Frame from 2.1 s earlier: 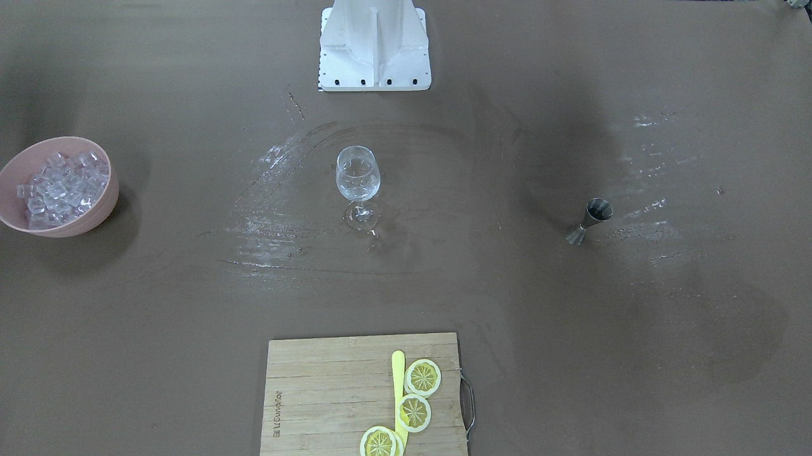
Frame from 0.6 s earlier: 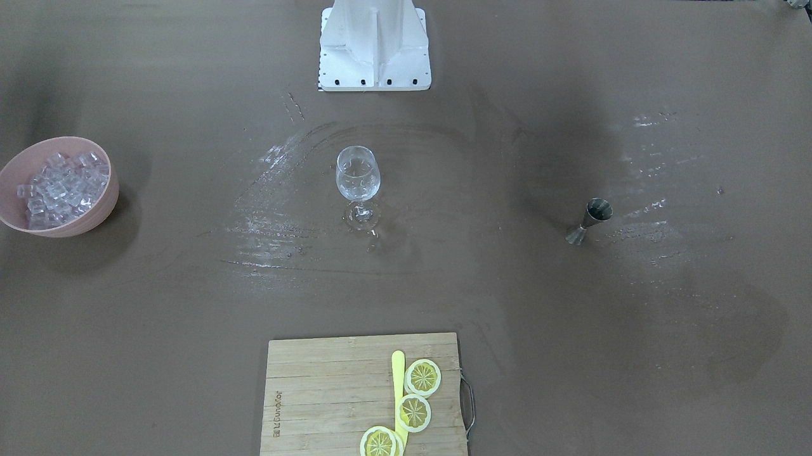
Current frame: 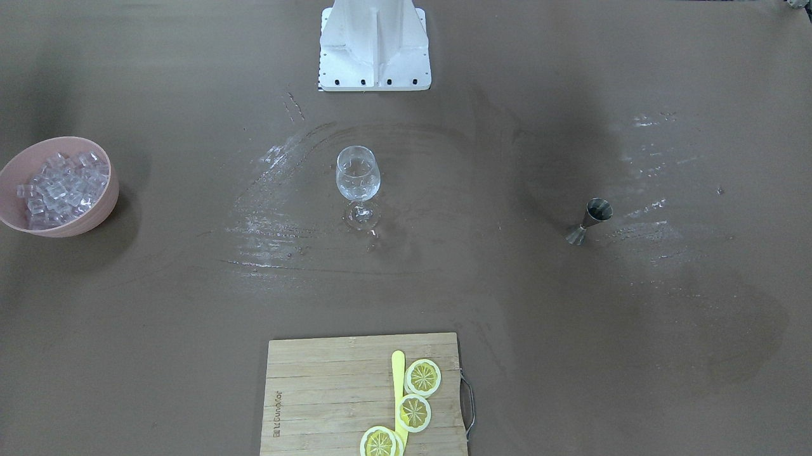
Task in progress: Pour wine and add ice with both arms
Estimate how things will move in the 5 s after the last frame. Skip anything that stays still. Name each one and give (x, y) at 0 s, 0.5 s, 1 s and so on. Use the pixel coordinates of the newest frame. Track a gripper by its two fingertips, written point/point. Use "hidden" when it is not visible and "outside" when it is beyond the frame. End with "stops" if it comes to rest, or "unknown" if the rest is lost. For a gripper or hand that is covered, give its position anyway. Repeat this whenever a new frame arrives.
robot's left gripper: outside outside outside outside outside outside/(763, 177) (746, 186)/(689, 164) (686, 189)/(630, 173) (665, 184)/(611, 173) (652, 176)/(601, 167) (616, 190)/(569, 185)

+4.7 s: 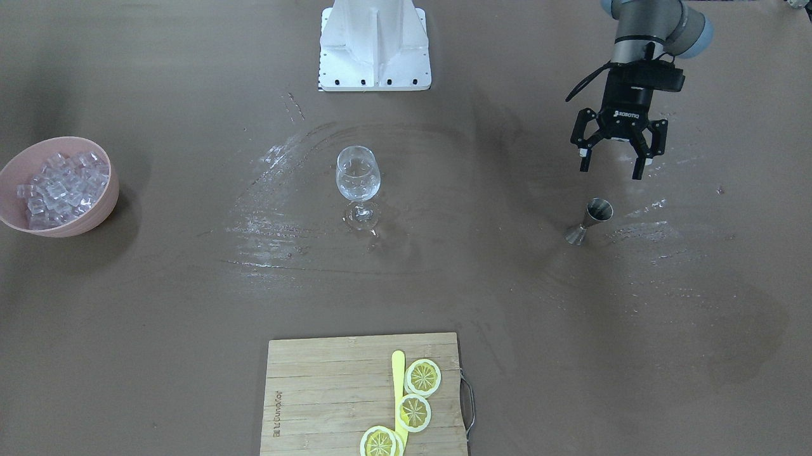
robot's left gripper: (637, 179)/(588, 172) (615, 194)/(569, 189) (622, 198)/(575, 194) (615, 208)/(569, 204) (605, 220)/(561, 216) (608, 223)/(564, 219) (607, 226)/(563, 223) (609, 234)/(564, 231) (614, 238)/(571, 236) stops

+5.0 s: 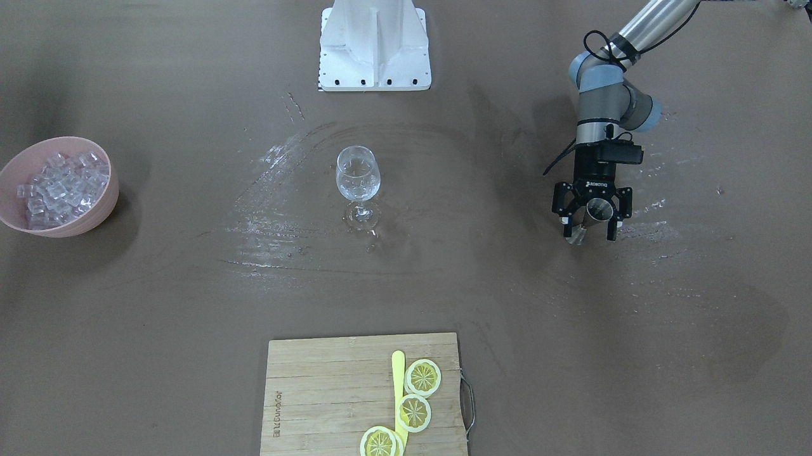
steel jigger: (591, 219) (591, 217) (591, 214) (569, 206) (525, 193) (482, 179) (449, 173) (427, 175) (423, 168) (421, 159) (415, 153)
robot's left gripper: (610, 240)/(569, 238) (604, 243)/(574, 241) (590, 242)/(581, 241) (581, 232)/(571, 230) (547, 217)/(536, 214) (478, 207)/(469, 202) (429, 199)/(421, 193) (417, 202)/(410, 195) (426, 198)/(420, 190) (419, 188)/(413, 180) (418, 189)/(413, 181)

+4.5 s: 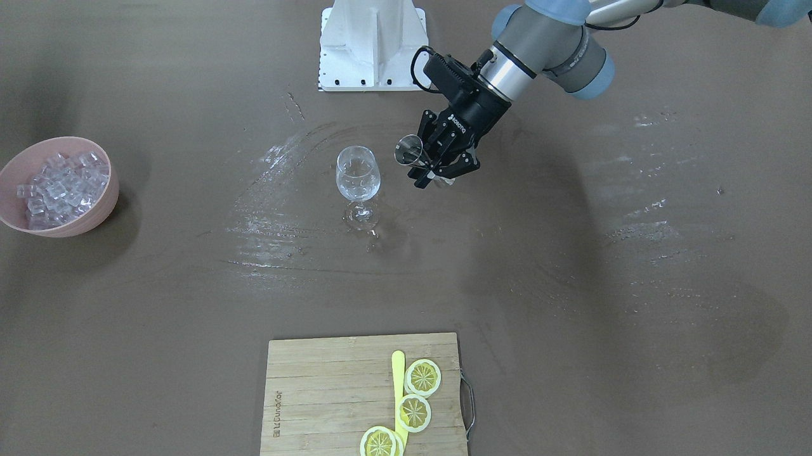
steel jigger: (421, 158) (415, 152) (408, 146) (401, 140) (397, 141) (394, 142) (391, 143) (389, 144) (388, 144) (388, 143) (394, 147)
robot's left gripper: (419, 188)/(413, 180) (417, 188)/(412, 181) (410, 178)/(405, 170) (400, 167)/(395, 159) (395, 167)/(391, 159) (394, 168)/(390, 161) (392, 169)/(387, 161) (390, 169)/(386, 162) (393, 170)/(388, 162) (393, 168)/(388, 161) (400, 171)/(396, 164)

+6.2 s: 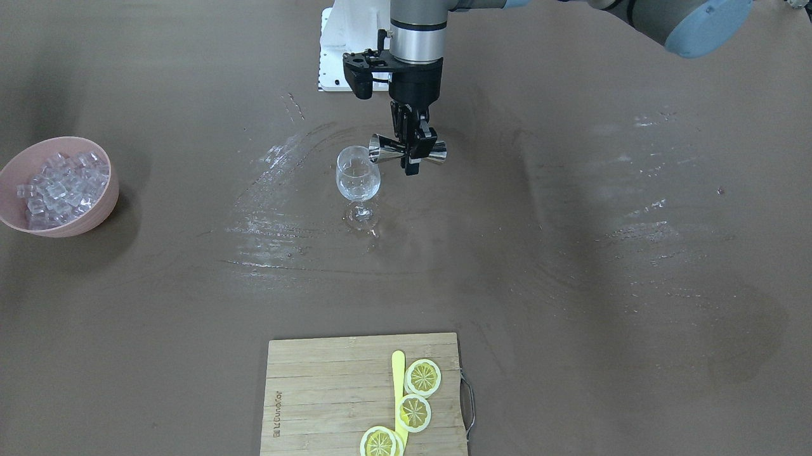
steel jigger: (405, 149) (399, 142) (395, 134) (395, 132) (391, 127) (386, 123) (382, 118) (400, 126) (418, 135) (437, 144) (491, 162)
robot's left gripper: (412, 175)/(408, 170) (405, 166)/(402, 161) (404, 160)/(401, 155) (404, 159)/(401, 154) (404, 156)/(401, 152) (400, 157)/(397, 152) (392, 147)/(389, 143) (384, 144)/(380, 139) (394, 149)/(389, 143) (438, 169)/(432, 162) (484, 171)/(477, 164)

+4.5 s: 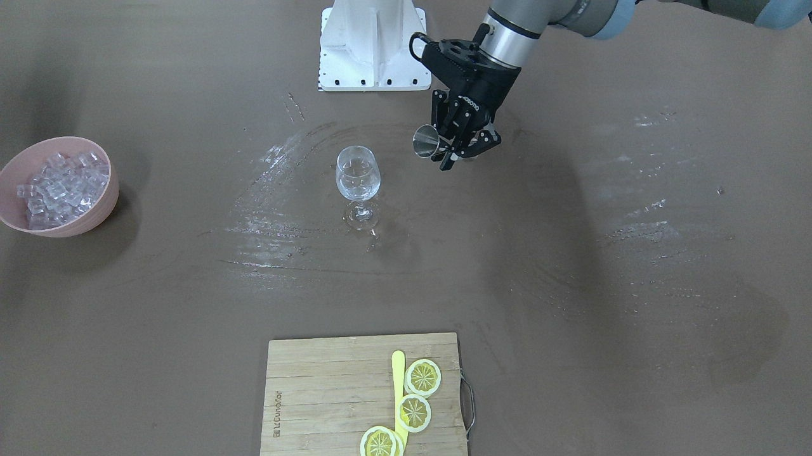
steel jigger: (439, 144) (496, 164) (553, 183) (599, 202) (607, 216) (585, 205) (579, 202) (578, 201) (577, 200) (573, 197) (570, 194)
robot's left gripper: (443, 170)/(436, 163) (489, 172)/(481, 165) (541, 207)/(533, 200) (592, 233)/(581, 228) (603, 246)/(592, 244) (576, 234)/(566, 231) (573, 225)/(563, 221) (570, 224)/(560, 221) (569, 225)/(559, 221) (564, 222)/(555, 218) (559, 221)/(549, 216)

